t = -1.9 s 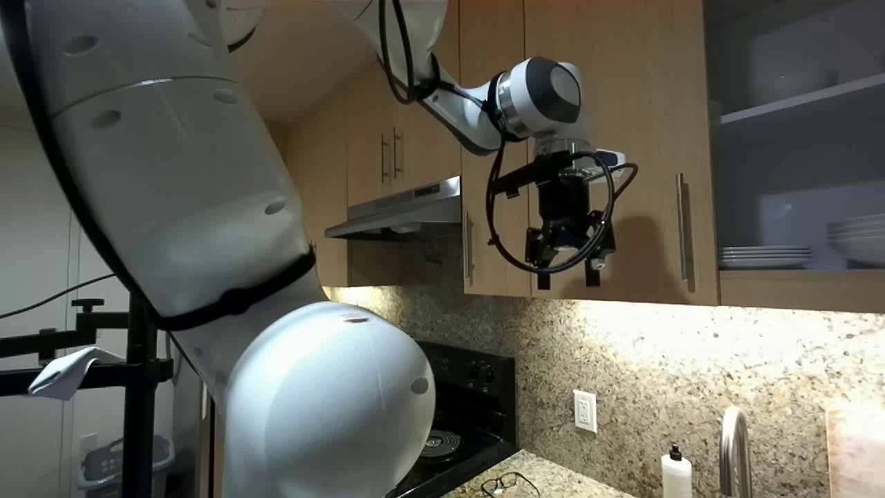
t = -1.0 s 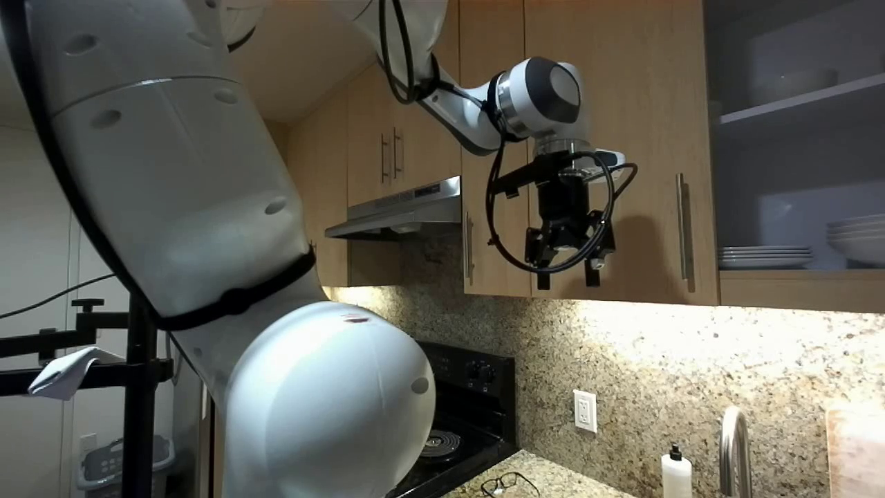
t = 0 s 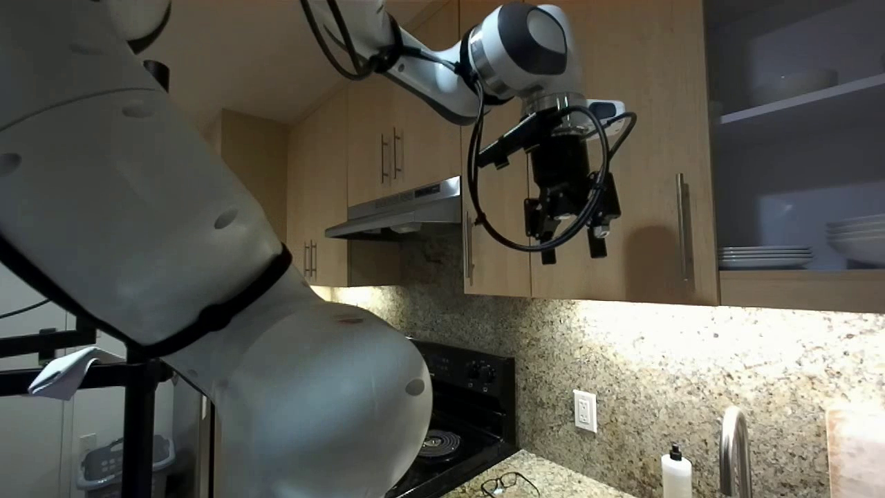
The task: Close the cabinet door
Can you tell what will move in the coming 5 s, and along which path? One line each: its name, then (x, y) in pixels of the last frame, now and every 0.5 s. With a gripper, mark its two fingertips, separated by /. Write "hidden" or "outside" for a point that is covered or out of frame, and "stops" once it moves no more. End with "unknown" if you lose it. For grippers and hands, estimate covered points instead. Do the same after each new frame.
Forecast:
gripper: (597, 258)/(552, 265) (625, 208)/(598, 217) (671, 149)/(668, 150) (777, 74)/(771, 77) outside outside outside outside outside outside outside

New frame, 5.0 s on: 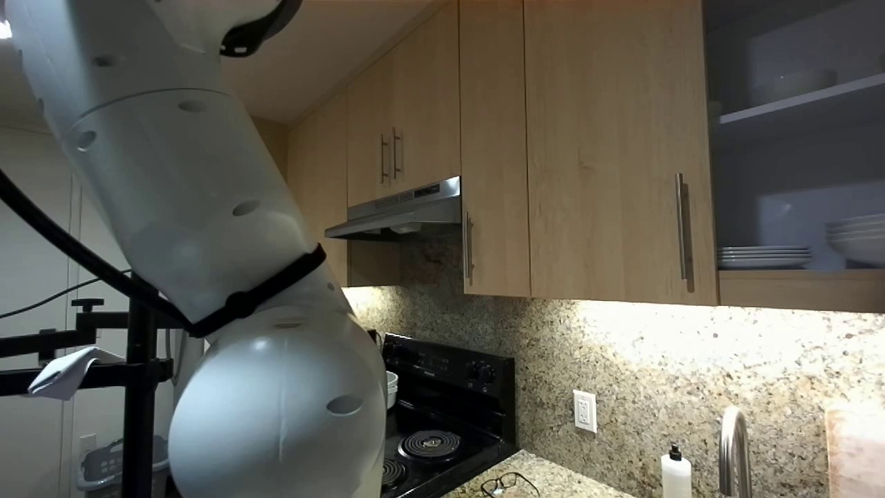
wooden cabinet door with bar handle: hidden hidden hidden hidden (849, 166) (830, 163) (812, 160) (799, 157) stops
gripper: outside outside outside outside outside outside outside outside (748, 19)/(745, 20) (736, 35)/(733, 36) (743, 43)/(740, 44)

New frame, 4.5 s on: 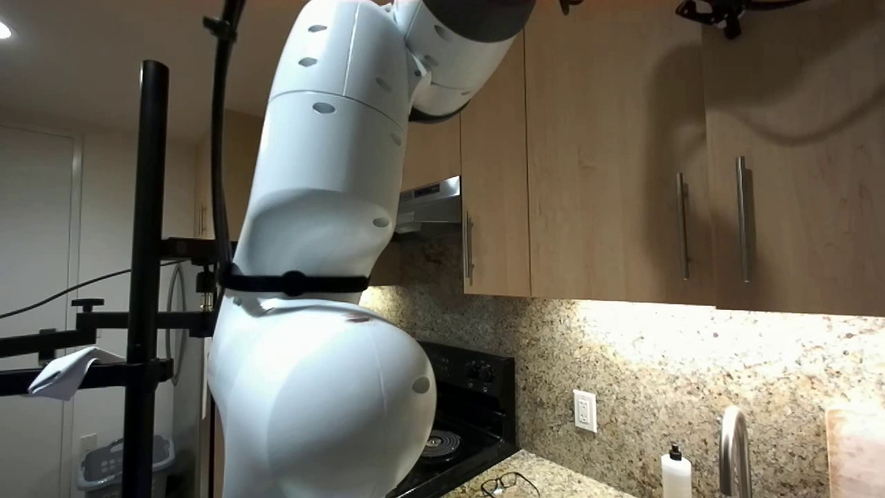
gripper: (736, 36)/(733, 37) (745, 42)/(743, 44) (778, 76)/(775, 78) (771, 149)/(767, 150) (750, 199)/(747, 200) (706, 241)/(703, 241) (736, 199)/(709, 203) (762, 52)/(701, 87) (768, 95)/(694, 124) (770, 160)/(693, 177) (778, 193)/(697, 204)

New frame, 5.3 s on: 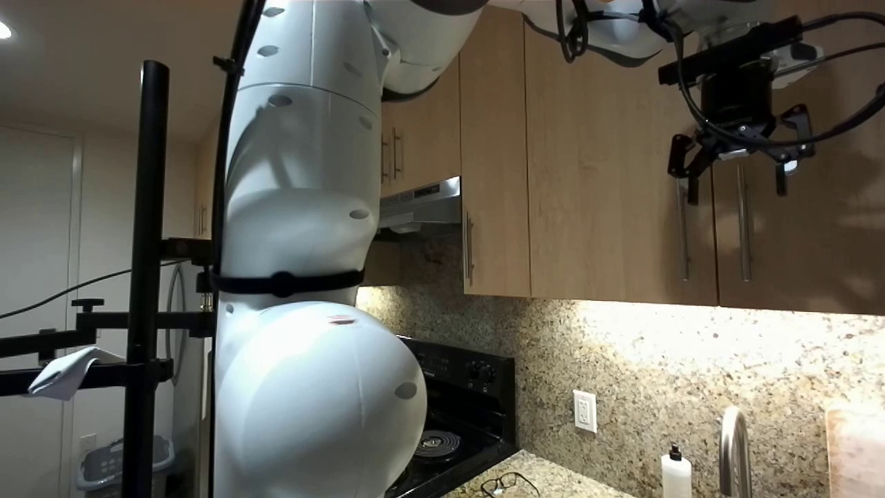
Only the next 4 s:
gripper: (778, 195)/(697, 204) (777, 194)/(696, 204) (767, 202)/(701, 209) (740, 234)/(712, 236) (743, 280)/(691, 277) (760, 311)/(682, 299) (757, 350)/(686, 328) (744, 376)/(670, 355) (712, 373)/(636, 356)

